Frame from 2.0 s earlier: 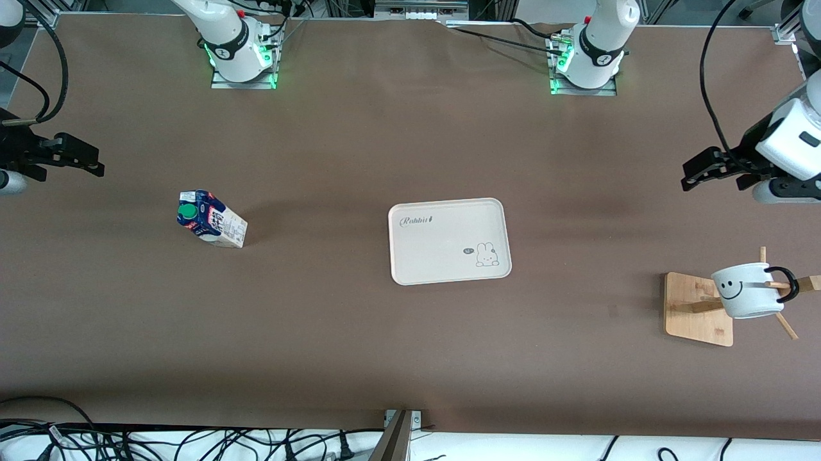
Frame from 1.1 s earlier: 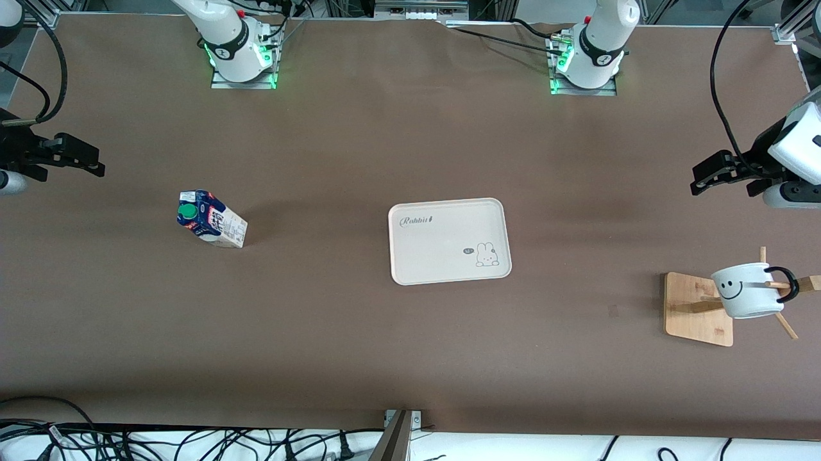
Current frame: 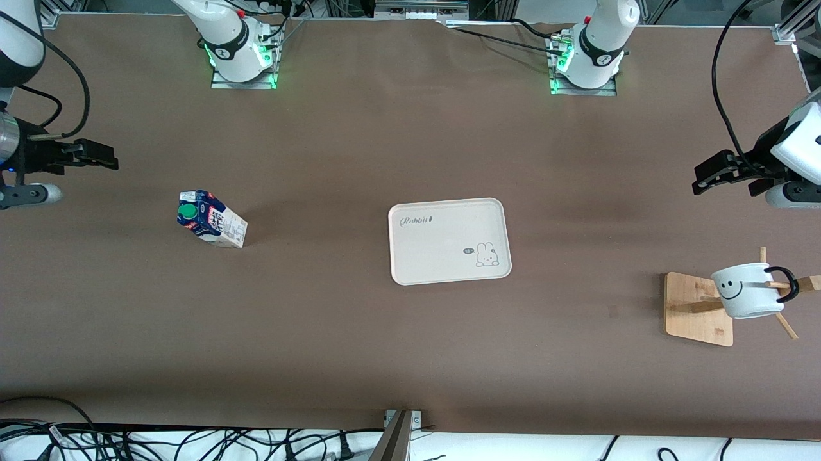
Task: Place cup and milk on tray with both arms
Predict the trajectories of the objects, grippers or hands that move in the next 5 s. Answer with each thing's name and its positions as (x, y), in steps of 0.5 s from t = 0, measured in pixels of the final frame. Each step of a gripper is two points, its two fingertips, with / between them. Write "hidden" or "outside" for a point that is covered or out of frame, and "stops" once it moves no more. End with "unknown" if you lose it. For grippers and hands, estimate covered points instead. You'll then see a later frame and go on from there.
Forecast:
robot's right gripper: (65, 169)/(114, 165) (103, 185)/(146, 181) (133, 217)/(173, 217) (160, 222)/(198, 224) (162, 205)/(199, 208) (164, 203)/(201, 207) (169, 206)/(204, 209) (172, 207)/(207, 211) (176, 208)/(207, 211) (185, 209)/(205, 210) (189, 209)/(205, 210)

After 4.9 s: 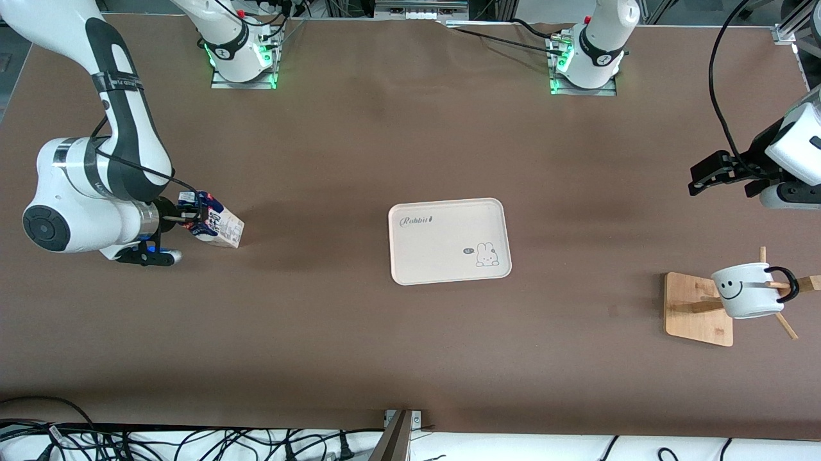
blue and white milk carton: (210, 219) (209, 218) (203, 205) (255, 204) (307, 203) (353, 207) (391, 217) (405, 215) (408, 207) (410, 212) (413, 219)
robot's left gripper: (692, 191)/(744, 192) (691, 190)/(743, 193) (691, 190)/(743, 193) (691, 191)/(743, 194) (689, 190)/(740, 192) (673, 181)/(723, 185) (681, 190)/(732, 193) (696, 201)/(747, 202) (710, 211)/(758, 209) (682, 235)/(726, 233) (668, 253)/(712, 254)
robot's right gripper: (189, 209)/(205, 210) (187, 206)/(203, 208) (178, 189)/(194, 190) (244, 183)/(262, 182) (302, 172)/(321, 168) (342, 193)/(361, 188) (386, 198)/(404, 194) (386, 194)/(404, 191) (392, 185)/(409, 182) (388, 196)/(405, 193) (396, 210)/(413, 206)

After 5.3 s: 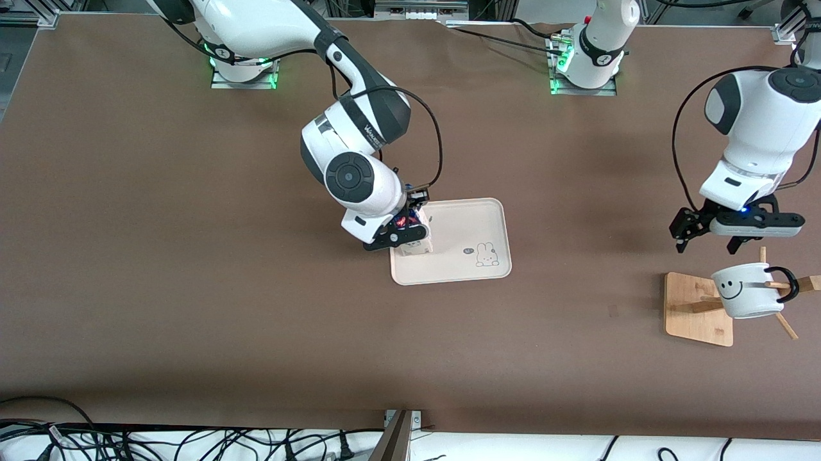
white smiley cup: (752, 291) (752, 291) (752, 291) (752, 291) (752, 292) (753, 294) (756, 299) (757, 297) (758, 295) (754, 295) (721, 297)
robot's left gripper: (681, 250)/(728, 252) (695, 250)/(744, 250) (693, 260)/(741, 261) (692, 267)/(740, 268) (692, 272)/(739, 273) (698, 281)/(746, 281) (712, 287)/(739, 287) (714, 287)/(738, 287) (722, 288)/(727, 288) (723, 288)/(728, 289) (694, 290)/(699, 291)
robot's right gripper: (396, 210)/(413, 206) (393, 208)/(411, 204) (379, 218)/(415, 210) (384, 215)/(421, 208) (399, 188)/(438, 178) (295, 187)/(345, 186) (188, 215)/(239, 223) (115, 232)/(161, 246) (122, 232)/(169, 244) (96, 242)/(144, 251) (106, 254)/(154, 257)

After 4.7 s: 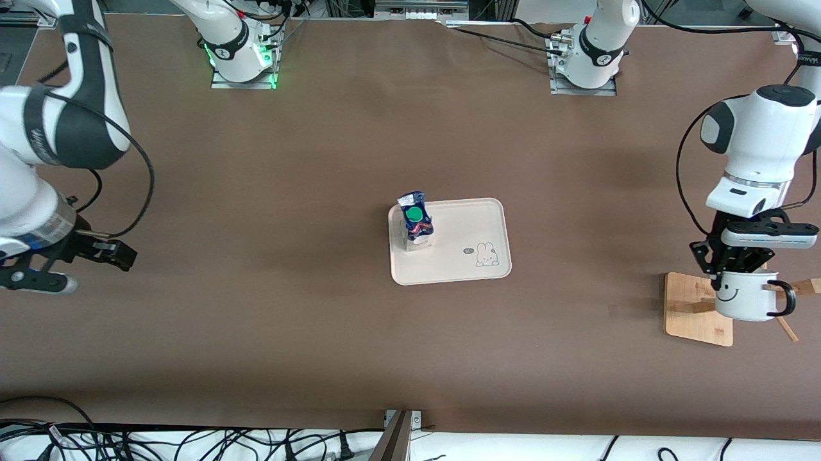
white smiley cup: (750, 296) (698, 298) (632, 278) (566, 259) (523, 245) (505, 238) hidden hidden hidden hidden hidden
robot's left gripper: (715, 289)/(720, 289) (667, 290)/(671, 291) (593, 273)/(597, 274) (535, 244)/(538, 245) (502, 217)/(505, 218) (483, 213)/(486, 214) (479, 212)/(483, 213) (473, 214)/(476, 215) (470, 221)/(473, 221) stops
robot's right gripper: (74, 257)/(125, 266) (122, 252)/(170, 253) (110, 230)/(158, 234) (51, 211)/(99, 221) (51, 203)/(99, 214) (42, 195)/(92, 206) (38, 161)/(89, 173) (42, 171)/(95, 174) (39, 189)/(88, 190) (24, 192)/(75, 195) (28, 194)/(81, 196)

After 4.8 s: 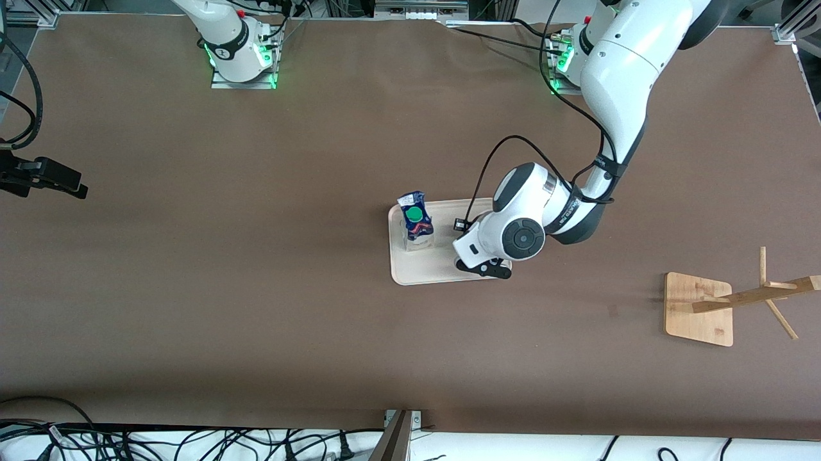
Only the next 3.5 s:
robot's left gripper: (470, 226)/(473, 227) (467, 226)/(473, 227) (462, 228)/(479, 231) (475, 240)/(511, 245) (571, 240)/(613, 240) (635, 192)/(682, 192) (674, 207)/(724, 207) (686, 200)/(735, 198)

